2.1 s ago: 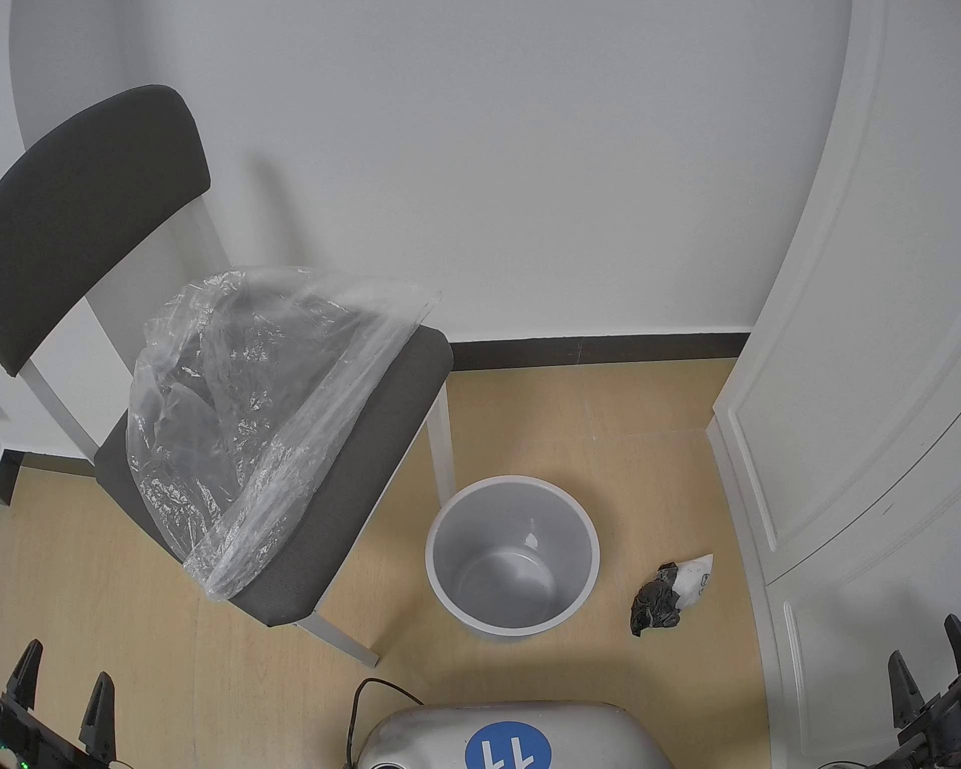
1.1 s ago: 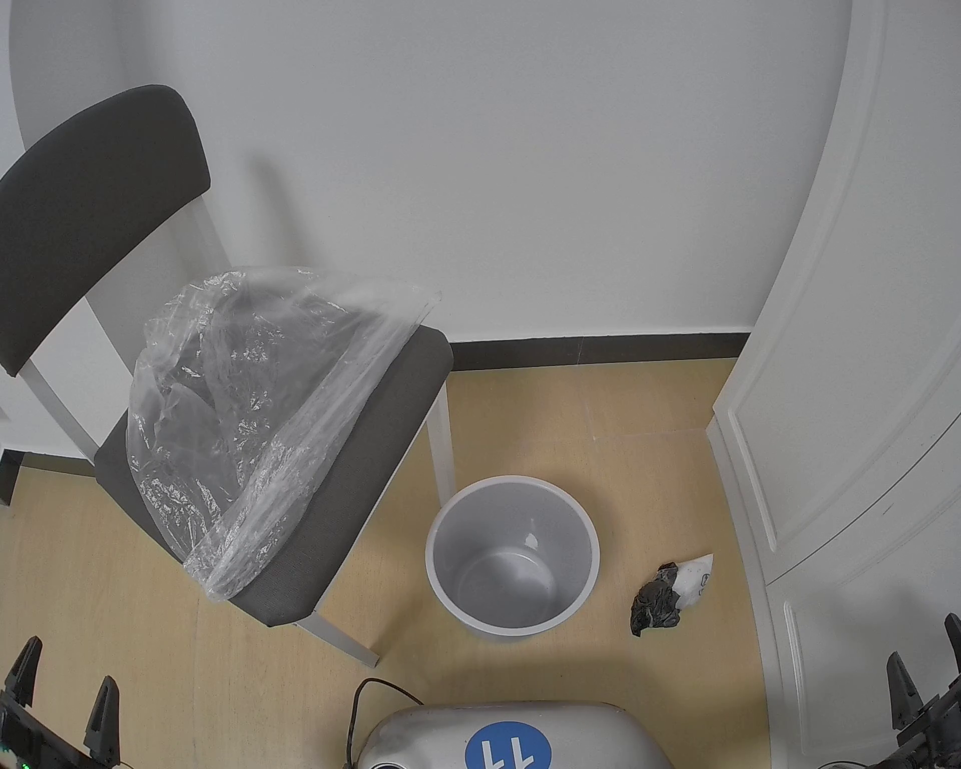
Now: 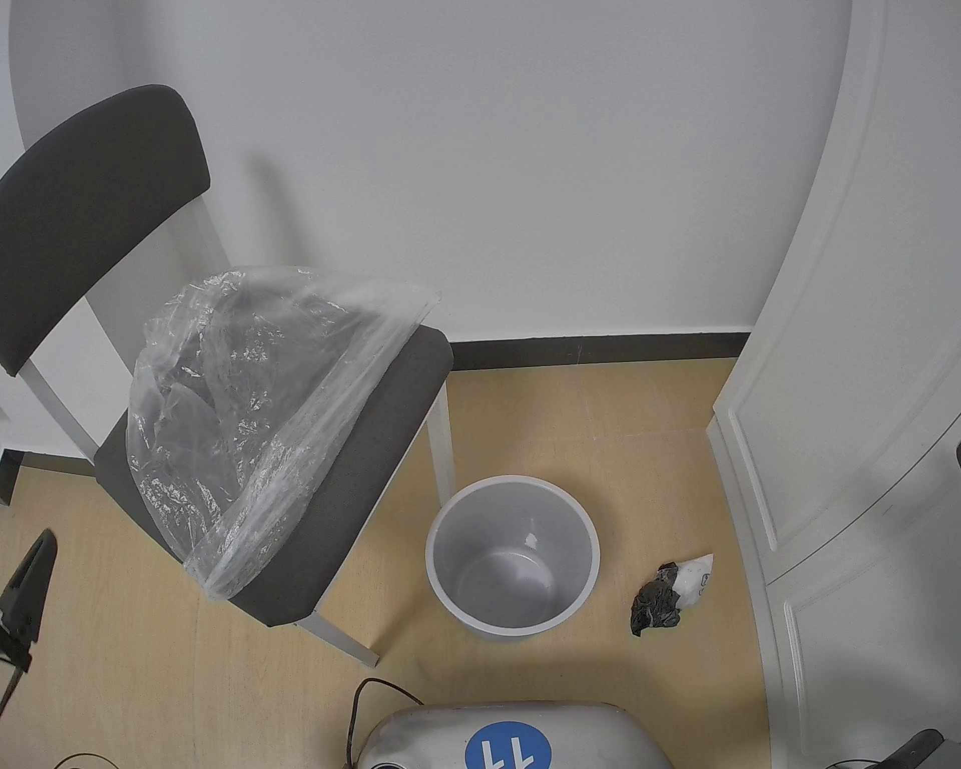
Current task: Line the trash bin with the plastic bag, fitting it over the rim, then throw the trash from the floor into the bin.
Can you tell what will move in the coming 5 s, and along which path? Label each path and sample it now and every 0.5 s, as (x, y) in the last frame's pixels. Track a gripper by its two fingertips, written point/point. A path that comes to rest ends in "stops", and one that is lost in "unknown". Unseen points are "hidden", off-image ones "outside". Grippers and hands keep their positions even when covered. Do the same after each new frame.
clear plastic bag: (261, 405) (261, 405) (261, 405) (261, 405) (261, 405) (260, 392) (259, 376) (258, 359) (258, 357) (258, 356) (283, 362)
robot's left gripper: outside/(52, 534) (94, 482)/(169, 524) (127, 484)/(213, 526) (156, 512)/(239, 568) (167, 512)/(247, 568) (133, 443)/(210, 496) (131, 433)/(207, 487) (168, 426)/(242, 474) (171, 428)/(243, 475) (200, 452)/(215, 462) (217, 416)/(222, 418)
robot's right gripper: (960, 445)/outside (918, 392)/(960, 400) (841, 432)/(900, 435) (749, 502)/(825, 486) (738, 513)/(816, 495) (739, 512)/(817, 494) (742, 511)/(820, 492) (750, 502)/(828, 484) (754, 499)/(831, 481) (756, 496)/(833, 480) (752, 473)/(829, 464)

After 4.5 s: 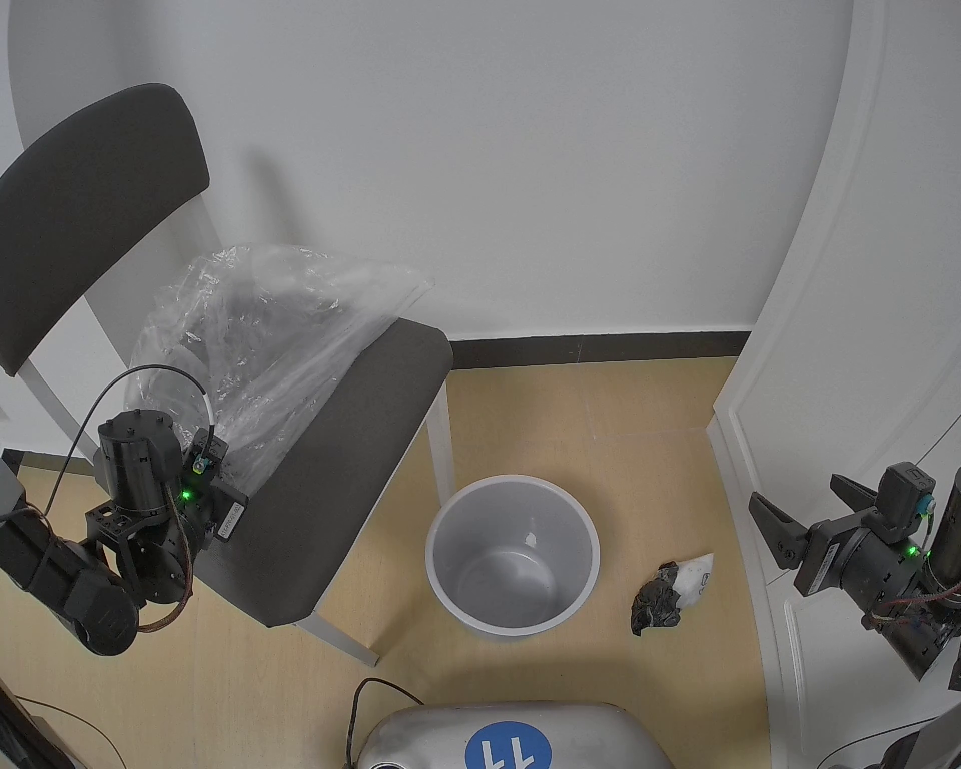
clear plastic bag: (258, 356) (283, 362) (307, 368) (332, 376) (358, 383) (383, 390) (420, 399) (445, 413) (447, 415) (433, 401) (414, 398)
robot's left gripper: (200, 452)/(215, 462) (217, 416)/(222, 418) (248, 350)/(254, 352) (242, 267)/(249, 267) (239, 222)/(246, 220) (279, 214)/(287, 213) (306, 207)/(314, 205) (315, 205)/(324, 204) (319, 208)/(328, 206) (323, 204)/(332, 202) (327, 191)/(336, 188)
robot's right gripper: (756, 496)/(833, 480) (752, 473)/(829, 464) (744, 468)/(826, 462) (702, 473)/(786, 455) (635, 531)/(718, 515) (600, 498)/(676, 506) (598, 464)/(670, 483) (636, 428)/(700, 450) (672, 435)/(676, 436) (642, 440)/(696, 453) (613, 445)/(685, 461)

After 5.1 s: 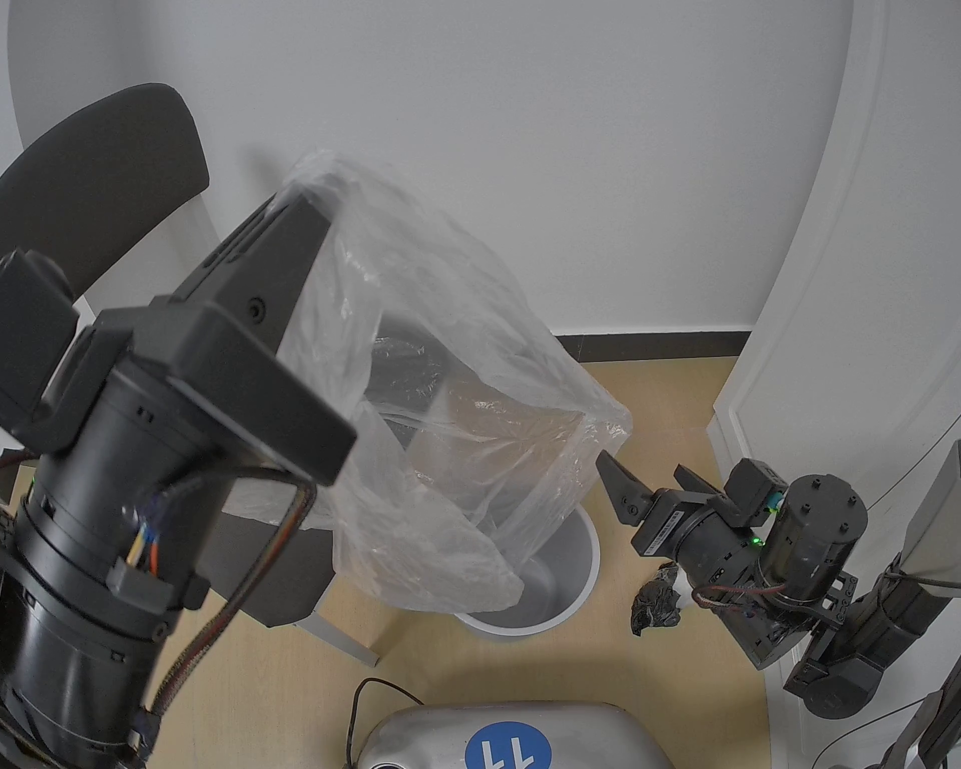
clear plastic bag: (410, 398) (419, 404) (429, 410) (447, 408) (528, 481) (550, 492) (543, 476) (529, 460) (526, 460) (530, 471) (541, 498)
robot's left gripper: (327, 188)/(337, 186) (324, 176)/(333, 173) (323, 170)/(332, 167) (334, 187)/(344, 184) (366, 374)/(375, 376) (343, 410)/(351, 413) (261, 397)/(268, 399) (207, 363)/(213, 365) (198, 353)/(204, 355) (214, 353)/(221, 354) (283, 372)/(290, 374)
robot's right gripper: (605, 456)/(678, 469) (589, 478)/(663, 487) (607, 481)/(647, 486) (657, 446)/(660, 446) (729, 410)/(733, 410) (774, 376)/(778, 376) (826, 387)/(830, 387) (860, 387)/(863, 387) (863, 392)/(866, 391) (851, 402)/(854, 401) (810, 404)/(813, 403)

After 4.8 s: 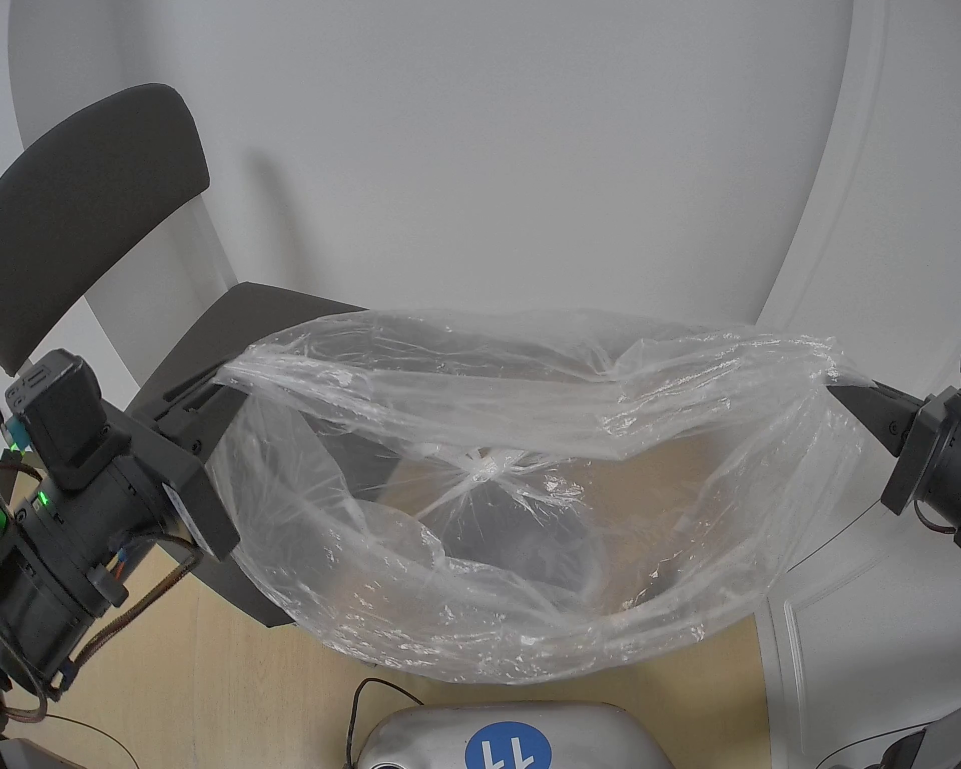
clear plastic bag: (536, 484) (550, 520) (611, 544) (588, 558) (556, 558) (524, 568) (525, 563) (545, 544) (558, 552) (552, 553) (541, 553)
robot's left gripper: (248, 368)/(255, 370) (357, 366)/(365, 368) (486, 437)/(494, 440) (493, 484)/(500, 486) (478, 483)/(484, 485) (467, 475)/(472, 477) (478, 471)/(484, 472) (500, 446)/(505, 446) (513, 460)/(518, 460) (491, 464)/(496, 464) (471, 444)/(475, 443)
robot's right gripper: (830, 379)/(834, 378) (787, 429)/(790, 427) (723, 449)/(727, 447) (658, 483)/(663, 481) (600, 472)/(604, 472) (573, 508)/(577, 508) (578, 519)/(582, 519) (607, 476)/(610, 476) (614, 469)/(618, 469) (594, 516)/(598, 516) (583, 499)/(586, 500)

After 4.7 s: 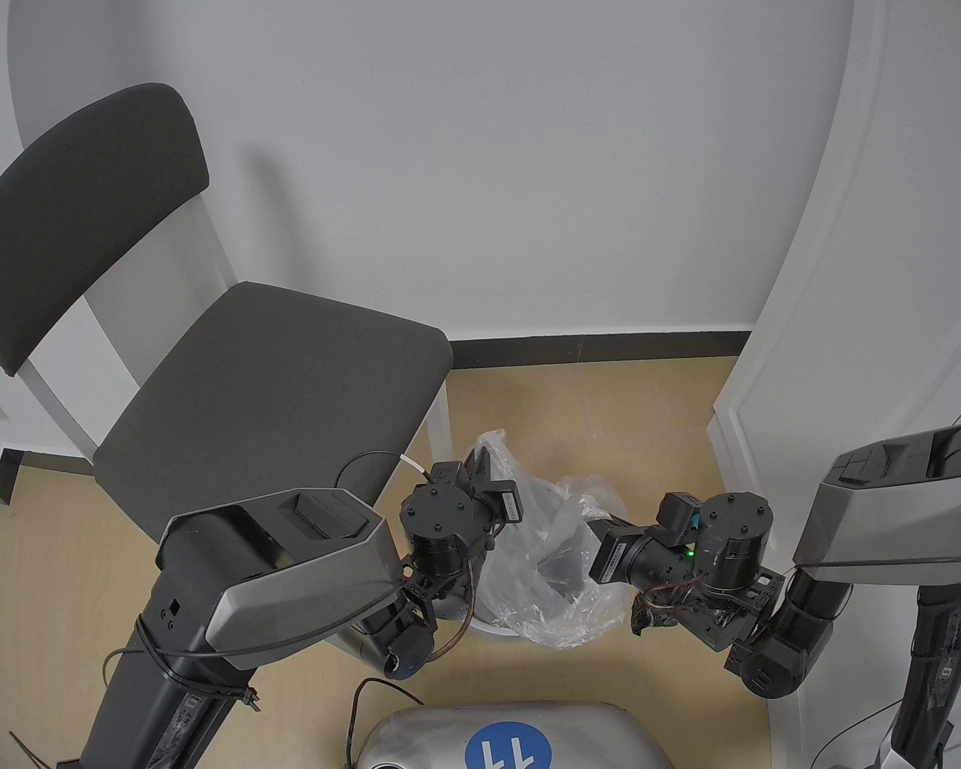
clear plastic bag: (545, 550) (538, 556) (530, 561) (523, 566) (516, 566) (509, 566) (507, 568) (518, 572) (521, 571) (519, 566) (534, 577)
robot's left gripper: (477, 454)/(481, 454) (468, 444)/(472, 444) (461, 480)/(465, 480) (436, 493)/(441, 494) (434, 483)/(439, 484) (424, 494)/(429, 495) (413, 518)/(418, 520) (427, 525)/(431, 526) (391, 529)/(395, 531) (372, 533)/(376, 535) (389, 547)/(393, 549)
robot's right gripper: (589, 512)/(592, 512) (576, 504)/(579, 504) (568, 537)/(572, 537) (559, 570)/(563, 569) (561, 550)/(564, 550) (547, 555)/(550, 555) (519, 558)/(522, 559) (543, 553)/(546, 554) (612, 518)/(615, 518) (654, 513)/(657, 513) (668, 521)/(672, 520)

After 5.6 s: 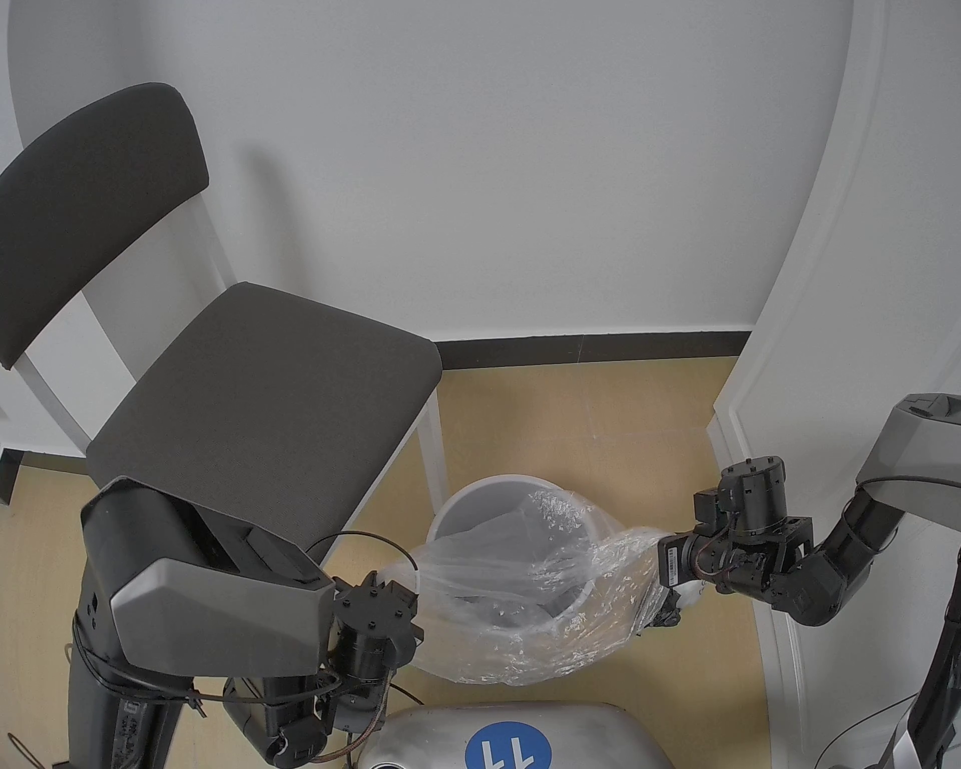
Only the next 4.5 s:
clear plastic bag: (530, 592) (530, 594) (530, 596) (530, 598) (524, 580) (523, 571) (524, 573) stops
robot's left gripper: (373, 578)/(377, 580) (355, 589)/(359, 592) (359, 598)/(362, 601) (365, 579)/(368, 581) (361, 543)/(365, 544) (341, 549)/(345, 551) (371, 552)/(374, 553) (369, 568)/(373, 570) (366, 560)/(370, 562) (333, 547)/(399, 580)
robot's right gripper: (663, 538)/(667, 537) (690, 562)/(694, 560) (686, 583)/(688, 581) (665, 576)/(668, 575) (662, 553)/(665, 552) (675, 565)/(678, 563) (659, 563)/(662, 561) (644, 594)/(670, 576) (636, 638)/(682, 584) (599, 588)/(656, 535)

